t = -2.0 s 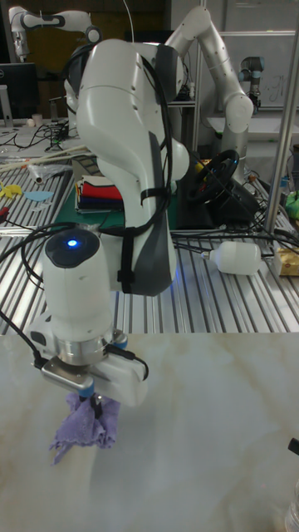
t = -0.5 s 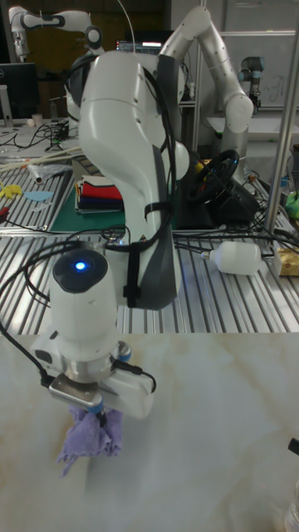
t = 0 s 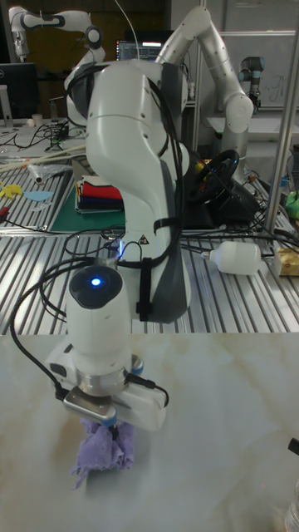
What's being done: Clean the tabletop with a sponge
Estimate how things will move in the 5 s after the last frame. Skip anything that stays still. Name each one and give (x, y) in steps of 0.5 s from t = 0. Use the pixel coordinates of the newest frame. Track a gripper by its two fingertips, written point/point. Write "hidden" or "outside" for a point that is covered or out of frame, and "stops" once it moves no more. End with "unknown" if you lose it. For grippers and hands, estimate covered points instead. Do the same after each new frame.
purple cloth: (106, 448) (115, 451) (124, 454) (133, 452) (138, 451) (140, 451) (142, 450) (137, 451) (130, 452) (123, 453) (129, 450)
robot gripper: (107, 438)/(114, 440) (117, 440)/(124, 443) (127, 442)/(134, 445) (136, 441)/(143, 444) (143, 441)/(149, 444) (145, 441)/(152, 444) (147, 441)/(154, 444) (141, 441)/(148, 444) (134, 442)/(141, 444) (126, 442)/(133, 445) (131, 439)/(138, 441)

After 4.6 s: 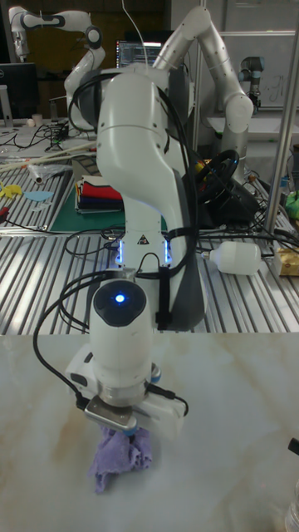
purple cloth: (122, 453) (130, 449) (139, 445) (140, 445) (129, 446) (106, 445) (98, 438) (113, 429) (125, 445) (138, 461) (137, 472)
robot gripper: (124, 442)/(131, 445) (133, 438)/(140, 440) (142, 434)/(149, 436) (143, 433)/(150, 436) (132, 434)/(139, 437) (109, 432)/(116, 435) (101, 426)/(108, 428) (116, 418)/(123, 421) (129, 434)/(136, 437) (142, 449)/(149, 452) (142, 459)/(149, 462)

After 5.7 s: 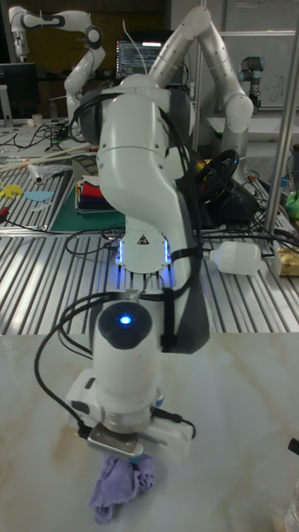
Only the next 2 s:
purple cloth: (122, 482) (96, 475) (80, 468) (107, 463) (133, 458)
robot gripper: (128, 468)/(135, 471) (100, 461)/(107, 463) (83, 454)/(90, 456) (109, 449)/(117, 452) (136, 445)/(143, 447)

